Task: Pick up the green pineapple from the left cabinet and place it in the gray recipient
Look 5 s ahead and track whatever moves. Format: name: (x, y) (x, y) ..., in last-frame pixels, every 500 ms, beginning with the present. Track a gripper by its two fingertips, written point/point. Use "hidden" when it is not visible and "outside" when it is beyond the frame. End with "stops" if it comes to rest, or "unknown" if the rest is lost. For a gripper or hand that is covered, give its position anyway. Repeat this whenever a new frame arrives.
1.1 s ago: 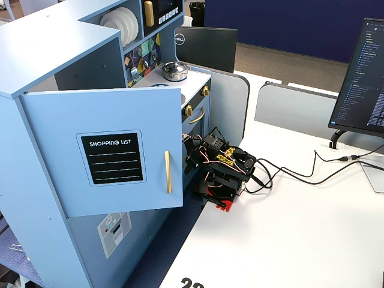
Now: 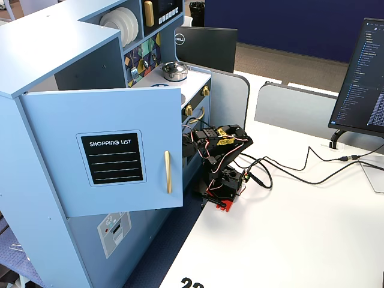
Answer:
green toy pineapple: hidden hidden hidden hidden hidden hidden (159, 85) (148, 88) hidden hidden hidden
black robot gripper: (161, 158)/(160, 154) (144, 147)/(145, 138) (135, 155)/(136, 141) (125, 156)/(127, 144) (130, 147)/(132, 139) (152, 117)/(155, 111) (154, 93)/(160, 87) (141, 99)/(149, 91) (139, 112)/(150, 101) (156, 144)/(159, 136) (172, 172)/(169, 169)

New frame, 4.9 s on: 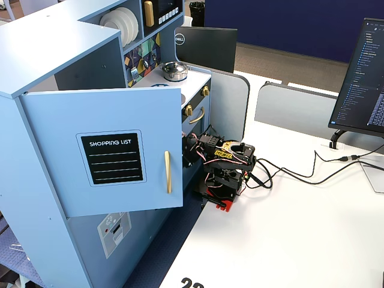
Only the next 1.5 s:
black robot gripper: (169, 169)/(167, 165) (180, 177)/(177, 174) (186, 173)/(182, 172) (186, 173)/(182, 172)

